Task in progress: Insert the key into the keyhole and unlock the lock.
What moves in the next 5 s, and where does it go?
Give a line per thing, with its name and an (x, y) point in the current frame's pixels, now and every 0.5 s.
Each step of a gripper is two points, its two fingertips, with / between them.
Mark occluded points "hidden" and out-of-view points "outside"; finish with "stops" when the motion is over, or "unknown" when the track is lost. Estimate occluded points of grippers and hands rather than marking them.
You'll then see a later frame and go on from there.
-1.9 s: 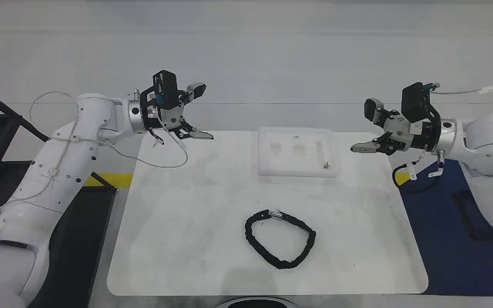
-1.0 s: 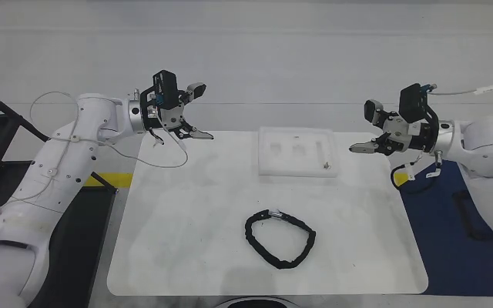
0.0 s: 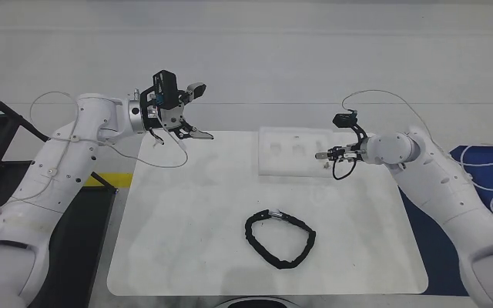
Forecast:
robot's right gripper: (315, 156)/(345, 153) (314, 157)/(344, 156) (312, 159)/(342, 158) (309, 167)/(337, 159) (311, 166)/(333, 161) (317, 166)/(331, 163) (318, 167)/(329, 164) (322, 167)/(329, 165) (324, 167)/(327, 166) (326, 163)/(327, 163) (329, 160)/(330, 160)

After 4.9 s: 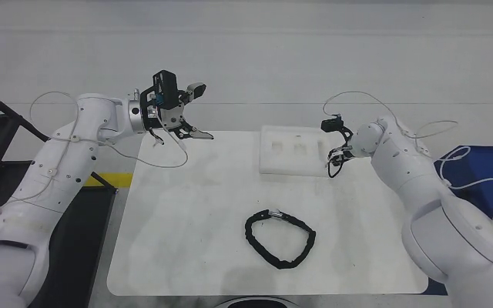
robot's left gripper: (204, 84)/(212, 138) (204, 84)/(212, 138) (204, 84)/(212, 138) (204, 84)/(212, 138) (205, 85)/(214, 139) (242, 128)/(242, 175) (259, 154)/(253, 196) (260, 157)/(252, 199) (265, 157)/(266, 201) (265, 174)/(269, 217) (272, 187)/(272, 229)
robot's right gripper: (328, 161)/(329, 160) (323, 156)/(323, 156) (325, 165)/(326, 165) (338, 161)/(339, 161) stops

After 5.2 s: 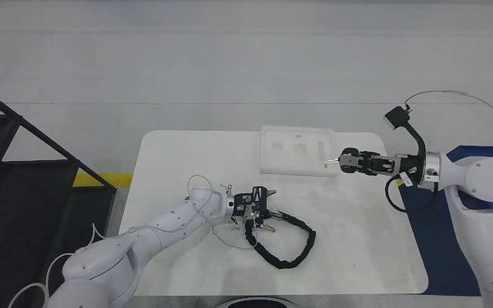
small silver key: (337, 161) (337, 161) (337, 161) (337, 161) (337, 161) (337, 161) (337, 161) (345, 168) (357, 174) stops
black chain lock: (280, 239) (280, 239) (280, 239) (280, 239) (280, 239) (282, 237) (284, 233) (288, 223) (294, 199) (297, 187) (303, 184)
robot's left gripper: (274, 189)/(274, 231) (274, 189)/(274, 231) (272, 189)/(273, 230) (274, 197)/(274, 228) (277, 203)/(276, 224) (278, 210)/(277, 212) (288, 203)/(289, 204) (299, 195)/(299, 196) (310, 180)/(310, 182) (316, 168)/(316, 170) (316, 170)/(317, 172)
robot's right gripper: (337, 159)/(337, 159) (337, 159)/(337, 159) (337, 159)/(337, 159) (337, 159)/(337, 159) (337, 159)/(337, 159) (337, 159)/(337, 159) (337, 159)/(337, 159) (342, 164)/(342, 164) (360, 172)/(360, 172) stops

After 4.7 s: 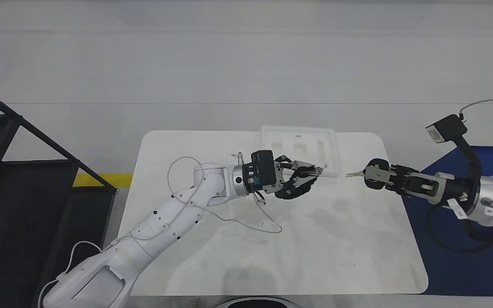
small silver key: (360, 174) (362, 175) (363, 175) (364, 174) (363, 172) (363, 172) (362, 173) (360, 174) (358, 173) (360, 168) (361, 161)
black chain lock: (297, 183) (307, 185) (317, 187) (325, 190) (327, 191) (327, 190) (328, 190) (329, 189) (328, 189) (326, 187) (322, 183)
robot's left gripper: (316, 168)/(316, 170) (322, 170)/(322, 172) (342, 168)/(342, 170) (346, 168)/(346, 170) (348, 171)/(348, 173) (349, 170)/(349, 172) (350, 170)/(350, 172) (351, 171)/(351, 172) (351, 169)/(351, 171) (346, 165)/(347, 166) (343, 163)/(343, 165)
robot's right gripper: (362, 171)/(362, 171) (363, 168)/(363, 168) (363, 174)/(363, 173) (364, 172)/(364, 172) (363, 169)/(364, 169) (364, 169)/(365, 168) (362, 171)/(362, 171) (359, 173)/(359, 173) (350, 173)/(360, 173) (349, 171)/(378, 157) (351, 202)/(378, 154)

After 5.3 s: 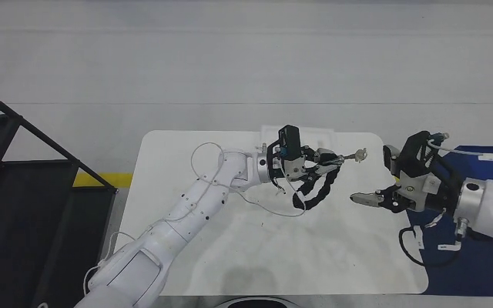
small silver key: (357, 156) (360, 161) (359, 163) (353, 169) (346, 175) (345, 180) (345, 182) (346, 182) (337, 179) (303, 186) (299, 194)
black chain lock: (318, 182) (321, 187) (322, 185) (316, 191) (309, 197) (309, 202) (310, 203) (309, 204) (301, 208) (286, 211) (285, 212)
robot's left gripper: (338, 158)/(338, 160) (342, 163)/(342, 165) (345, 166)/(346, 168) (338, 172)/(339, 173) (329, 178)/(329, 179) (329, 183)/(329, 185) (330, 183)/(330, 185) (331, 184)/(331, 185) (321, 179)/(321, 180) (288, 187)/(289, 188) (282, 176)/(286, 203)
robot's right gripper: (351, 202)/(378, 154) (347, 209)/(374, 148) (339, 216)/(361, 155) (347, 210)/(368, 147) (351, 208)/(364, 149) (342, 192)/(346, 165) (341, 184)/(342, 176) (340, 180)/(341, 179) (335, 190)/(343, 170) (350, 199)/(373, 153) (341, 199)/(360, 155)

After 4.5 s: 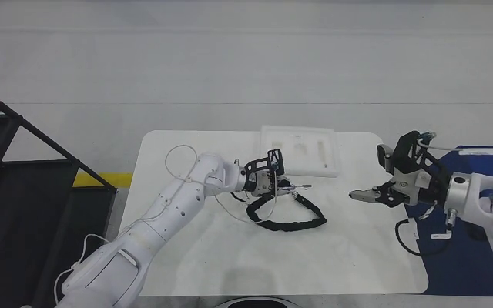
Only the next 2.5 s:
small silver key: (303, 186) (299, 194) (295, 202) stops
robot's left gripper: (288, 187)/(289, 188) (282, 176)/(286, 203) (248, 116)/(258, 165) (210, 83)/(226, 137) (203, 77)/(220, 132) (203, 77)/(220, 132)
robot's right gripper: (350, 199)/(373, 153) (341, 199)/(360, 155) (343, 172)/(361, 128) (352, 139)/(368, 98) (357, 133)/(374, 93) (357, 133)/(374, 93)

